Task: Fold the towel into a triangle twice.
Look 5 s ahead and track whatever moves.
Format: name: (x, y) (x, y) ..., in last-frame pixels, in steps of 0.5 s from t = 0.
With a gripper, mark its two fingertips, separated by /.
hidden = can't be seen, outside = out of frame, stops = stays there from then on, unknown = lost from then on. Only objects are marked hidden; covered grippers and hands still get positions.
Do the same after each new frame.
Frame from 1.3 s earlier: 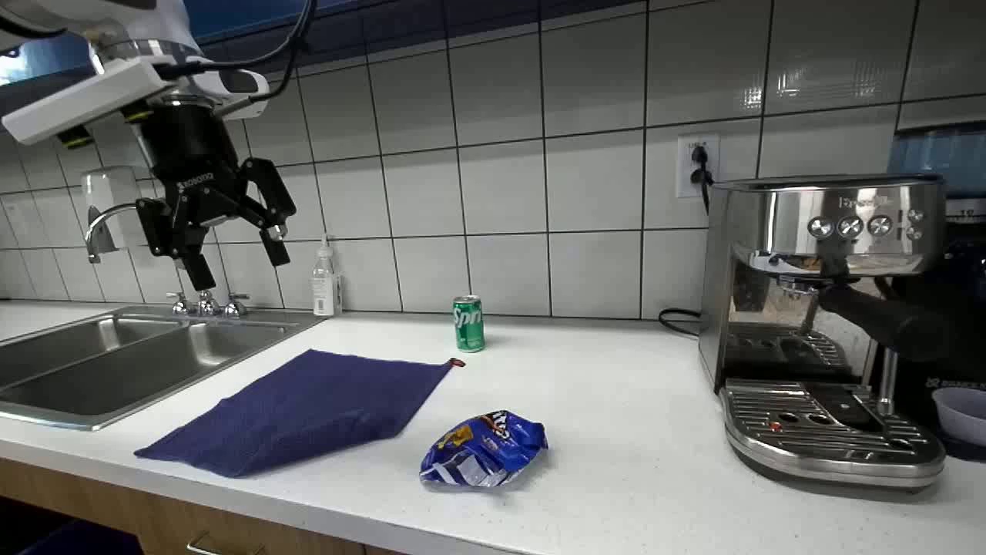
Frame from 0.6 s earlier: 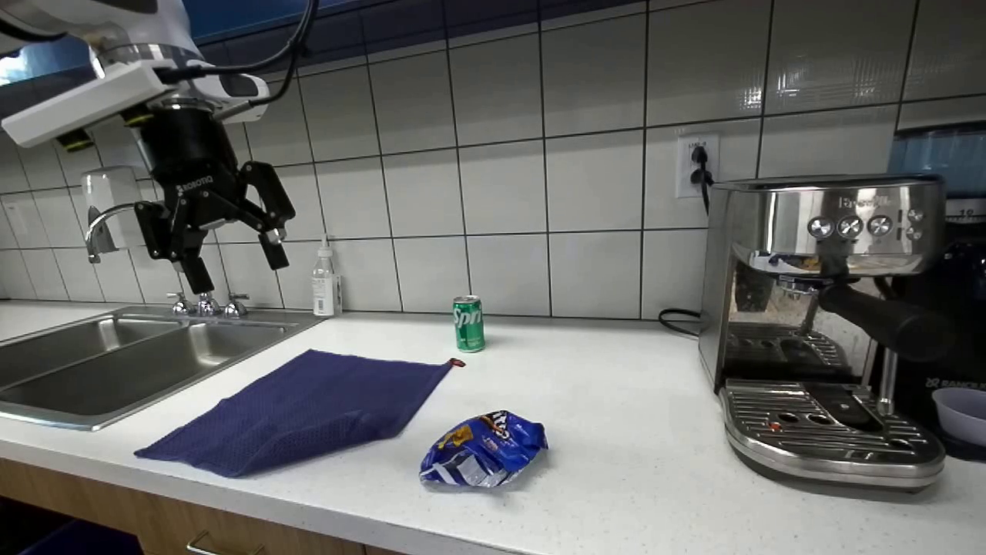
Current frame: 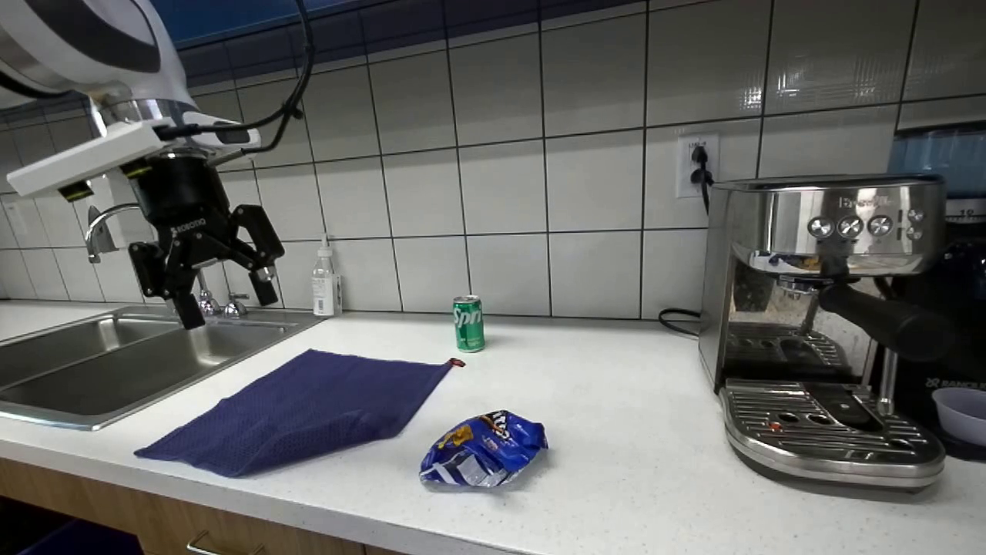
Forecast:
gripper: (271, 303)/(200, 326) (273, 342)/(211, 367) (287, 364)/(230, 392) (299, 381)/(245, 409) (307, 394)/(254, 423) (311, 404)/(260, 433) (324, 414)/(275, 444) (326, 417)/(277, 447) (321, 426)/(290, 445) (301, 437)/(299, 439) (298, 430)/(297, 431)

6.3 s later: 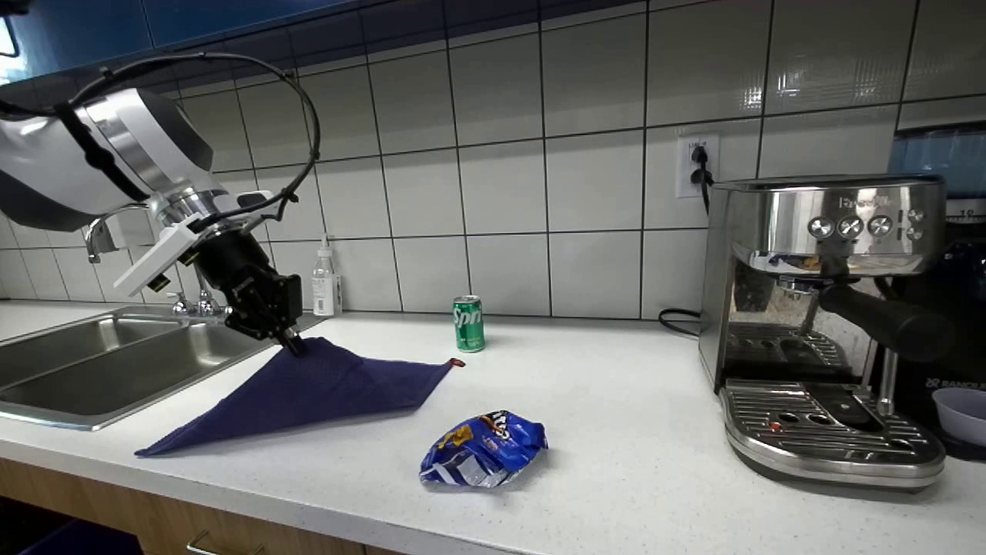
dark blue towel: (299, 393) (297, 385) (296, 376) (292, 374) (290, 374) (289, 375) (289, 376) (288, 376) stops
gripper: (302, 353)/(301, 354) (294, 336)/(293, 337) (296, 320)/(295, 320) (294, 311)/(293, 312) (289, 311)/(288, 311) (291, 319)/(290, 319) (292, 320)/(291, 320) (293, 317)/(292, 317) (297, 317)/(296, 318) (295, 319)/(294, 320) (301, 315)/(283, 328)

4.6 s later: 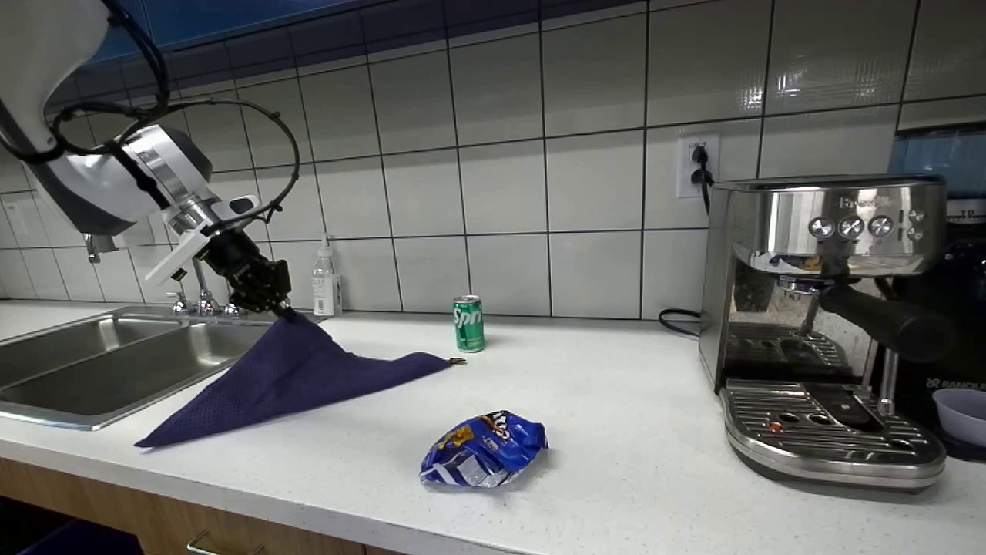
gripper: (295, 320)/(292, 322) (303, 313)/(282, 329) (309, 305)/(277, 329) (307, 312)/(274, 332) (320, 312)/(286, 329) (336, 323)/(305, 336) (338, 331)/(306, 342) (337, 333)/(307, 344) (342, 344)/(323, 349) (369, 349)/(356, 350) (404, 350)/(396, 347)

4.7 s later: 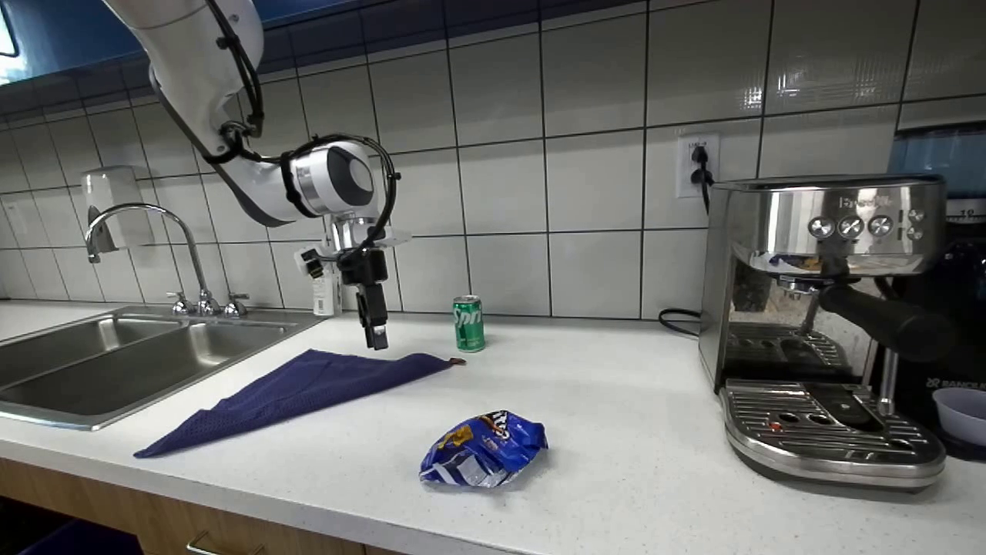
gripper: (383, 350)/(373, 348) (419, 352)/(412, 349) (430, 360)/(424, 356) (437, 365)/(432, 360) (440, 364)/(435, 359) (439, 364)/(435, 359) (439, 364)/(434, 359) (437, 361)/(431, 356) (437, 365)/(431, 360) (439, 367)/(433, 362) (441, 368)/(438, 366)

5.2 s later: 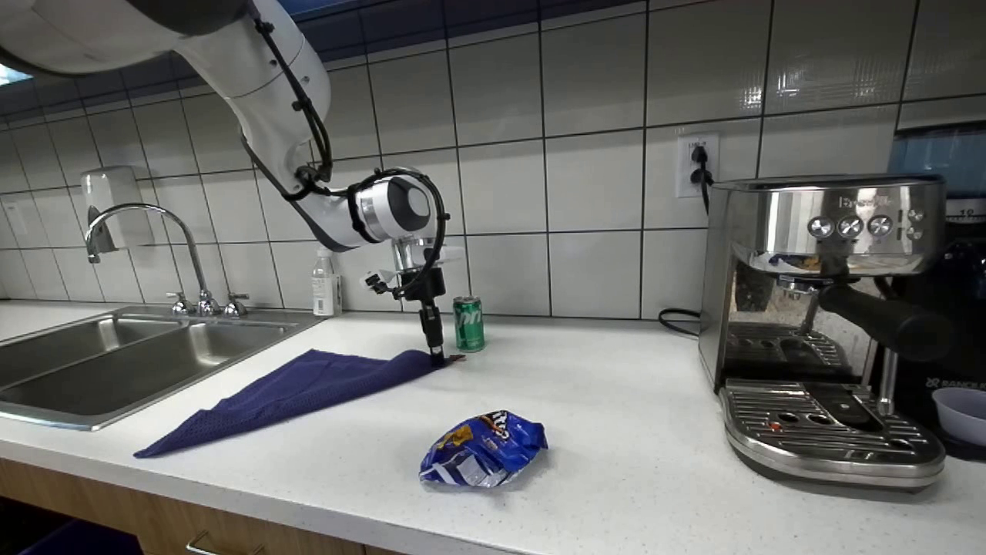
dark blue towel: (294, 392) (299, 390) (301, 388) (303, 385) (299, 385) (296, 385) (293, 385) (291, 386) (288, 386) (281, 387) (268, 392)
gripper: (441, 367)/(440, 366) (444, 352)/(444, 352) (442, 341)/(442, 341) (435, 326)/(434, 326) (417, 311)/(416, 310) (387, 304)/(387, 303) (355, 304)/(355, 304) (335, 307)/(334, 307) (319, 308)/(318, 307) (299, 306)/(299, 306) (274, 314)/(273, 314)

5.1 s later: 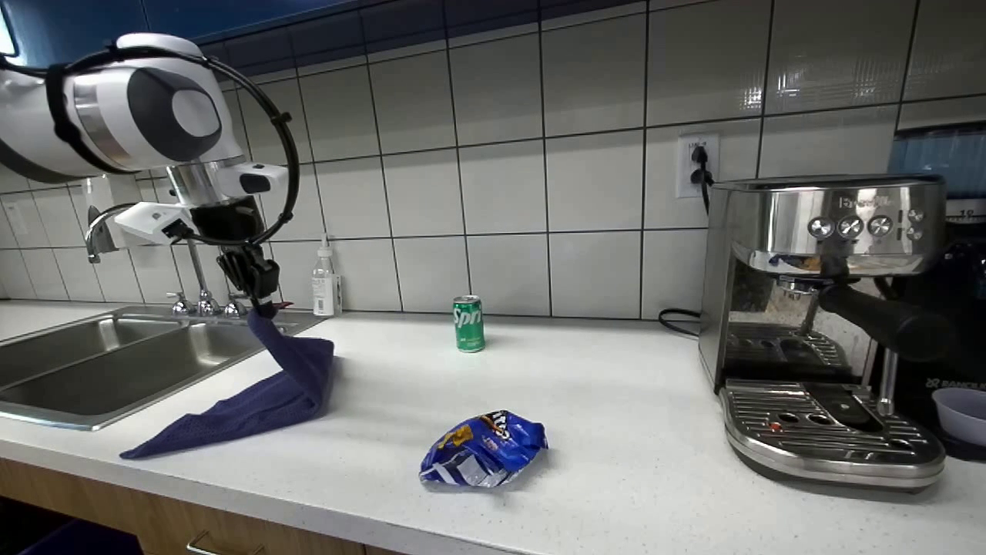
dark blue towel: (265, 393) (262, 393) (259, 390) (255, 389) (252, 389) (246, 391) (242, 394) (239, 396) stops
gripper: (269, 316)/(268, 316) (261, 318)/(260, 318) (259, 302)/(258, 301) (256, 287)/(255, 287) (249, 284)/(248, 284) (232, 304)/(231, 304) (218, 312)/(217, 311) (209, 320)/(208, 320) (198, 329)/(197, 329) (195, 339)/(193, 338) (185, 344)/(184, 343)

